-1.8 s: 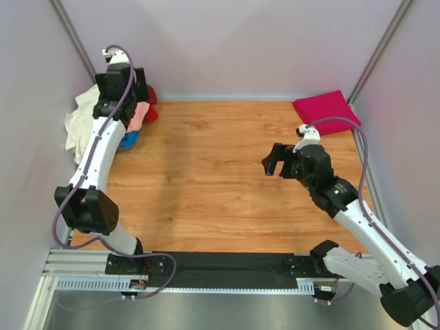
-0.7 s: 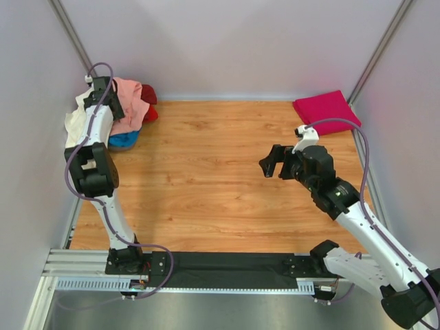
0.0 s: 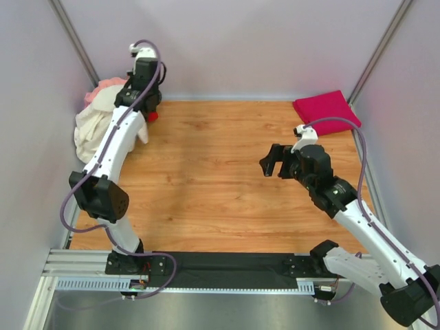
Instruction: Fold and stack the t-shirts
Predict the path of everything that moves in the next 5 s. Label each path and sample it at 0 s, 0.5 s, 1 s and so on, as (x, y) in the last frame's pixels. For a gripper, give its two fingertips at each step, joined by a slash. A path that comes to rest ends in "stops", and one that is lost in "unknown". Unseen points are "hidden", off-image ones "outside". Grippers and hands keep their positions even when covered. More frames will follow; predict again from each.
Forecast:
cream white t-shirt: (107, 124) (179, 150) (213, 163) (213, 162) (213, 162) (211, 161) (210, 159) (210, 159) (210, 159) (210, 159) (215, 153)
robot's left gripper: (138, 92)/(138, 92) (195, 126)/(217, 136) (167, 162)/(190, 165) (179, 171)/(196, 173) (183, 173)/(199, 175) (195, 175)/(207, 178) (201, 175)/(201, 175) (197, 172)/(204, 175) (201, 166)/(206, 167) (202, 166)/(202, 166) (163, 106)/(163, 106)
robot's right gripper: (261, 161)/(284, 160) (280, 152)/(305, 157) (247, 176)/(268, 177) (246, 189)/(262, 189) (252, 190)/(253, 190) (259, 181)/(259, 181) (262, 180)/(262, 180) (262, 180)/(262, 180) (262, 180)/(262, 180) (262, 179)/(262, 179) (303, 112)/(303, 112)

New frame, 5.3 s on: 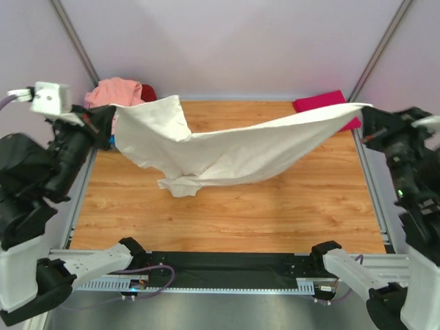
cream white t-shirt: (220, 148) (259, 189) (241, 193) (234, 196) (234, 196) (233, 194) (231, 190) (231, 188) (231, 188) (231, 187) (231, 179)
robot's left gripper: (117, 104)/(117, 104) (97, 92)/(97, 92) (171, 41)/(174, 43) (170, 98)/(184, 100) (186, 140)/(196, 141) (191, 137)/(201, 138) (179, 129)/(193, 129) (172, 111)/(187, 111) (183, 95)/(200, 95) (190, 148)/(205, 147) (191, 130)/(205, 126)
robot's right gripper: (367, 106)/(367, 106) (428, 116)/(428, 116) (330, 104)/(331, 105) (298, 119)/(317, 129) (265, 143)/(283, 148) (260, 143)/(277, 147) (252, 135)/(269, 140) (251, 128)/(267, 137) (256, 125)/(275, 132) (263, 133)/(283, 140) (264, 134)/(285, 140)

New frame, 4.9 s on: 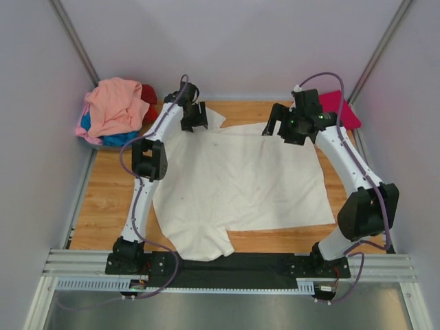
cream white t-shirt: (232, 181) (220, 166) (220, 166) (220, 166) (220, 166) (220, 166) (220, 165) (220, 165) (225, 163) (226, 157) (227, 148)
robot's left gripper: (193, 132)/(206, 128) (187, 109)/(202, 103) (172, 147)/(193, 146) (164, 238)/(181, 236) (170, 241)/(184, 238) (178, 225)/(178, 225) (175, 219)/(175, 219) (170, 219)/(170, 219) (174, 218)/(174, 218) (180, 177)/(180, 177) (183, 148)/(183, 148)
robot's right gripper: (264, 134)/(284, 141) (264, 131)/(285, 138) (266, 149)/(288, 155) (277, 164)/(298, 172) (280, 166)/(301, 174) (296, 181)/(312, 194) (305, 199)/(315, 214) (309, 203)/(309, 203) (318, 192)/(318, 192) (312, 173)/(312, 173) (311, 156)/(311, 156)

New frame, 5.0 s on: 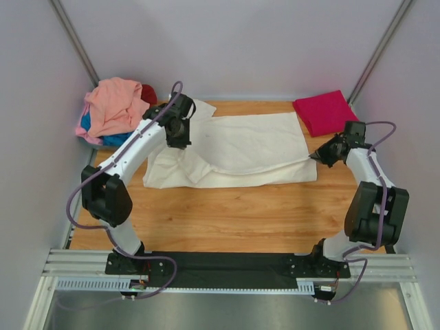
cream white t-shirt: (227, 148) (227, 148) (226, 146) (225, 146) (225, 146) (225, 146) (225, 146) (231, 149) (232, 160) (232, 164) (232, 164)
robot's left gripper: (183, 148)/(183, 148) (176, 147)/(176, 147) (170, 146)/(170, 146) (169, 141)/(173, 141) (148, 165)/(168, 159) (151, 187)/(169, 177) (148, 187)/(164, 176) (156, 176)/(156, 176) (153, 193)/(154, 192) (140, 188)/(159, 178) (124, 189)/(147, 181)
robot's right gripper: (311, 156)/(311, 156) (303, 156)/(303, 156) (306, 153)/(306, 153) (301, 146)/(309, 157) (310, 147)/(323, 162) (305, 169)/(314, 182) (307, 172)/(307, 172) (316, 176)/(316, 176) (321, 189)/(321, 190) (275, 129)/(294, 137) (197, 176)/(208, 170)

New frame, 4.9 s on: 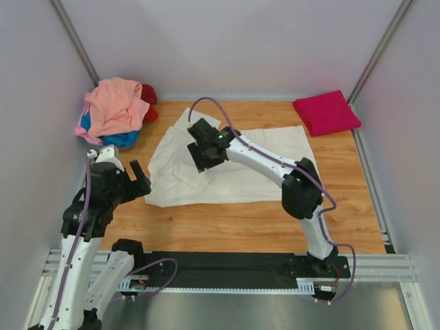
robot's left gripper: (126, 188)/(149, 181) (117, 191)/(140, 182) (115, 192)/(138, 183) stops
robot's right gripper: (200, 170)/(211, 165) (182, 181)/(191, 173) (178, 176)/(186, 169) (183, 171)/(184, 170) (185, 166)/(185, 165) (190, 151)/(197, 141) (197, 142)/(209, 126) (207, 129)/(218, 122) (186, 179)/(186, 179) (195, 183)/(195, 183) (224, 141)/(224, 141)

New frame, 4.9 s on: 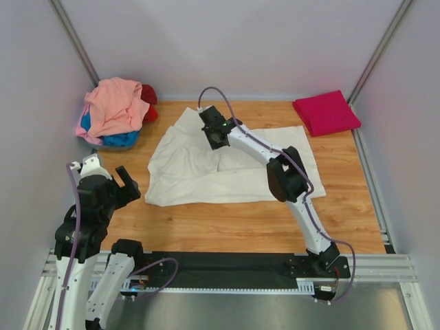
cream white t-shirt: (232, 164) (232, 164) (232, 164) (232, 164) (232, 164) (232, 164) (232, 164) (233, 165) (235, 167) (240, 170) (240, 170)
robot's left gripper: (113, 192)/(136, 183) (125, 184)/(147, 177) (174, 105)/(194, 100) (176, 111)/(191, 105) (188, 112)/(198, 107) (195, 114)/(195, 114) (198, 118)/(198, 118) (190, 105)/(190, 105) (188, 152)/(188, 152) (182, 174)/(182, 174) (180, 178)/(180, 178)
robot's right gripper: (218, 145)/(218, 145) (239, 145)/(254, 142) (260, 156)/(281, 159) (262, 180)/(282, 181) (264, 186)/(284, 187) (264, 186)/(284, 187) (265, 183)/(286, 185) (272, 142)/(292, 149) (280, 125)/(297, 131) (287, 123)/(304, 128) (289, 123)/(298, 127)

